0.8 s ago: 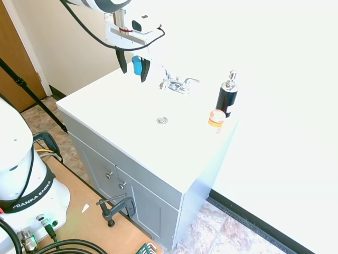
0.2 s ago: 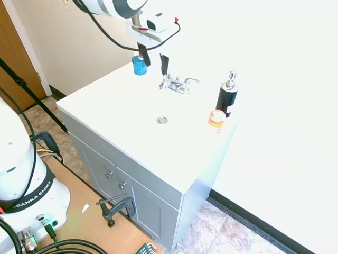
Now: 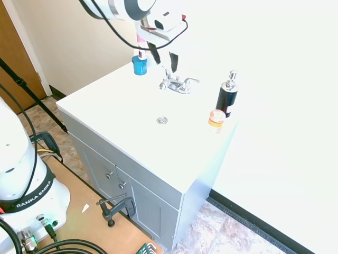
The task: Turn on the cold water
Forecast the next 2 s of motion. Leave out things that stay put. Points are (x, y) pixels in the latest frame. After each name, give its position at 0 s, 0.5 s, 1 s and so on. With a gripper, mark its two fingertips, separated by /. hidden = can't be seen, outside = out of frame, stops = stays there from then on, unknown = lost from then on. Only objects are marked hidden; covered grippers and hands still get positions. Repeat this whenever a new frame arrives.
gripper: (178, 65)/(164, 57) (204, 66)/(191, 61) (209, 73)/(197, 68) (210, 78)/(198, 73) (204, 82)/(191, 77)

